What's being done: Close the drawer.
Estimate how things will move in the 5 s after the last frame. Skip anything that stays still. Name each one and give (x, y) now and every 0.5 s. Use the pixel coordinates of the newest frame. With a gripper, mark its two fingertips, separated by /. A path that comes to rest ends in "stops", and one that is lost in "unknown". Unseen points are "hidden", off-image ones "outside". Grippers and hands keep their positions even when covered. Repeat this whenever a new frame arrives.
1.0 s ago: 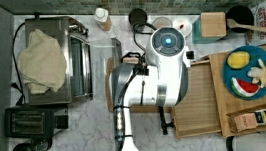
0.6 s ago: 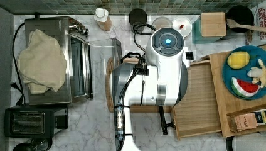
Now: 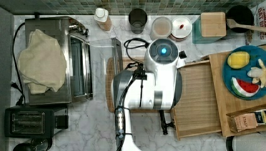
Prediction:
wooden drawer with black handle: (194, 99) (194, 99) (194, 99) (194, 99) (194, 99) (200, 98) (219, 96) (231, 93) (235, 93) stops
gripper: (155, 77)/(151, 76) (150, 87)/(147, 87) (149, 93)/(146, 93) (151, 92)/(147, 93) (156, 95)/(152, 96) (163, 96)/(160, 97) (180, 93)/(177, 94) (201, 90)/(198, 90) stops

